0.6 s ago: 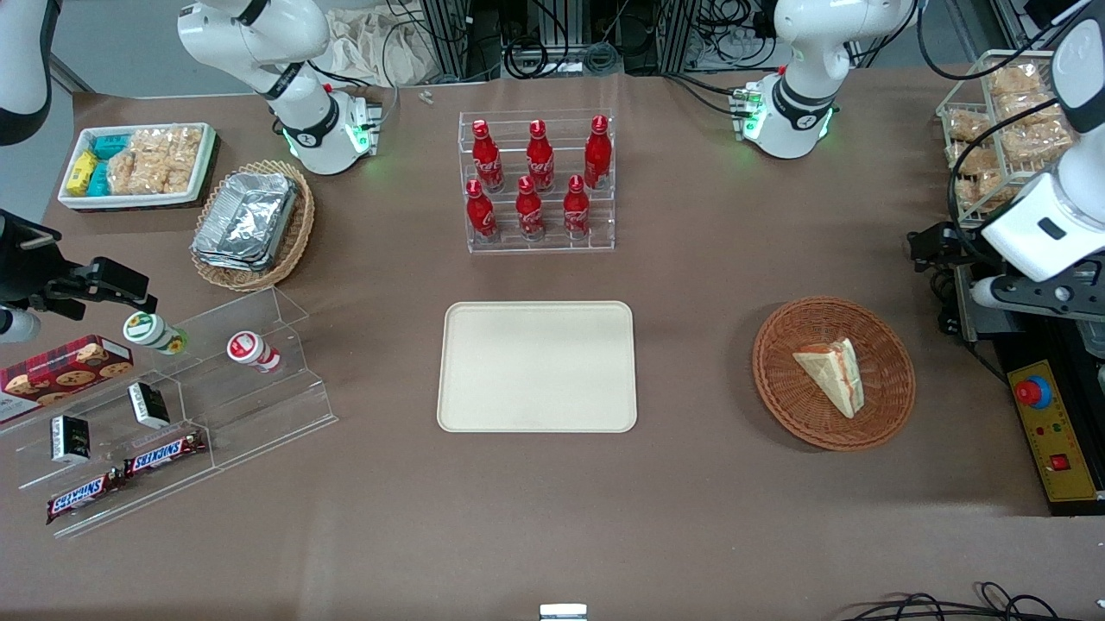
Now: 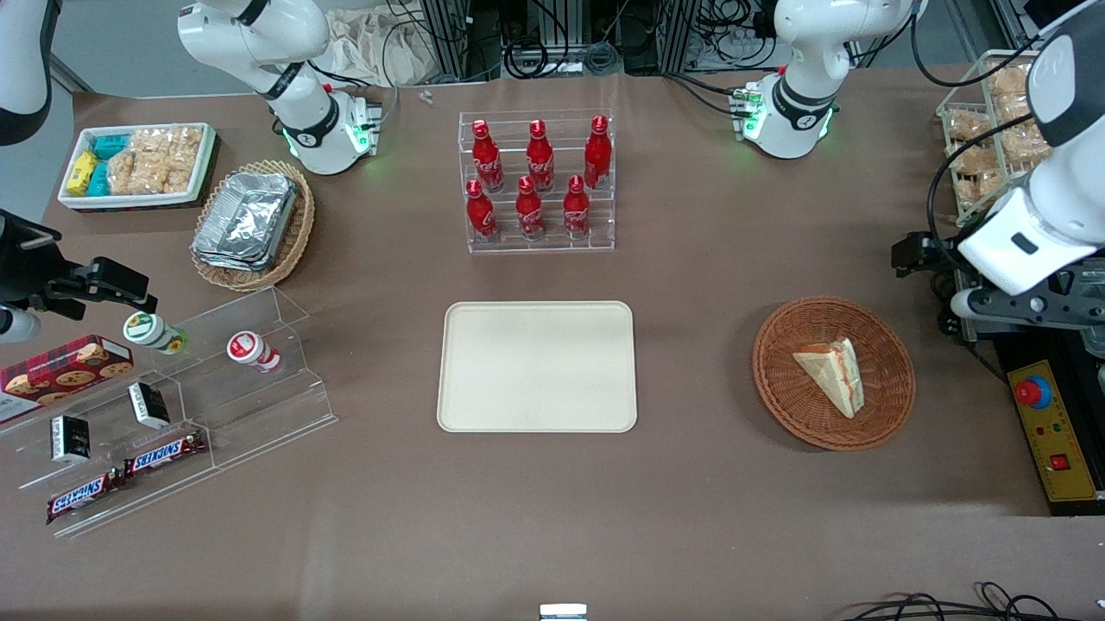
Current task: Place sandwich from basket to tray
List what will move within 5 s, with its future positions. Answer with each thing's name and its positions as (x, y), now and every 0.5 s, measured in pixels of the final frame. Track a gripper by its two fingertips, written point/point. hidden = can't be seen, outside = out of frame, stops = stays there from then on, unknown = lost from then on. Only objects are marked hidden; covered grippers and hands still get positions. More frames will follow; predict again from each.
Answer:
wrapped triangular sandwich: (834, 373) (834, 373) (834, 373) (834, 373) (834, 373) (834, 373) (835, 371) (852, 353) (906, 294) (755, 300) hidden
gripper: (897, 282)/(970, 287) (872, 331)/(934, 323) (848, 369)/(898, 351) (837, 386)/(880, 367) (834, 382)/(875, 363) (824, 387)/(860, 364) (824, 383)/(839, 374) (846, 360)/(855, 355) (909, 291)/(923, 287) (746, 277)/(760, 277) (639, 336)/(650, 337)

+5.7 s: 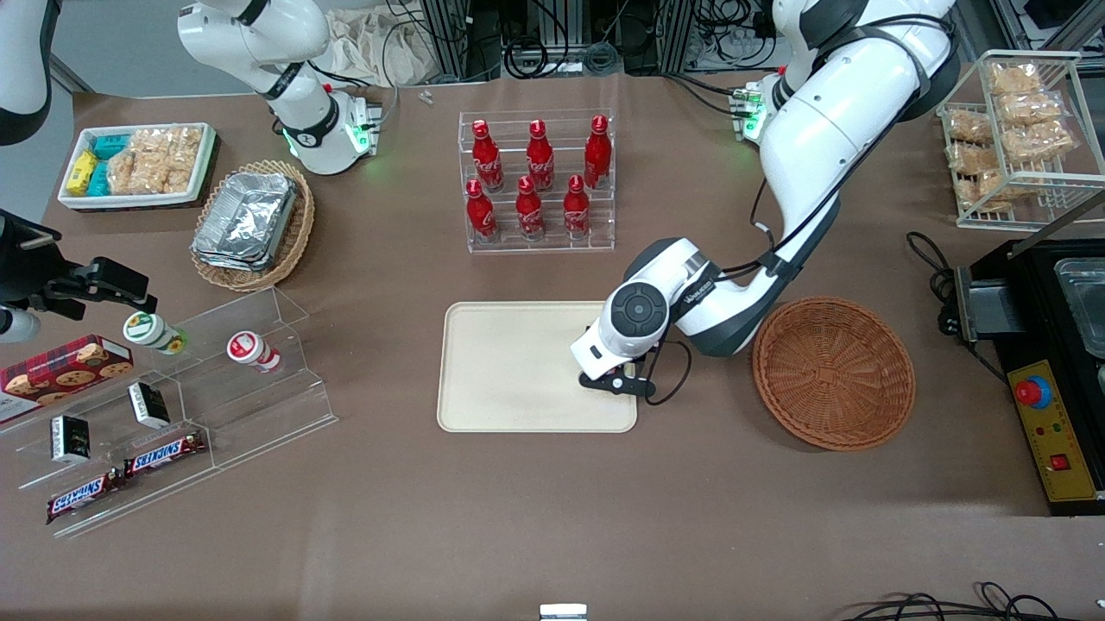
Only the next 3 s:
gripper: (614, 349)/(623, 350) (602, 358)/(621, 360) (585, 371)/(631, 371) (645, 384)/(699, 371) (719, 374)/(778, 360) (845, 329)/(911, 326) (919, 290)/(989, 296)

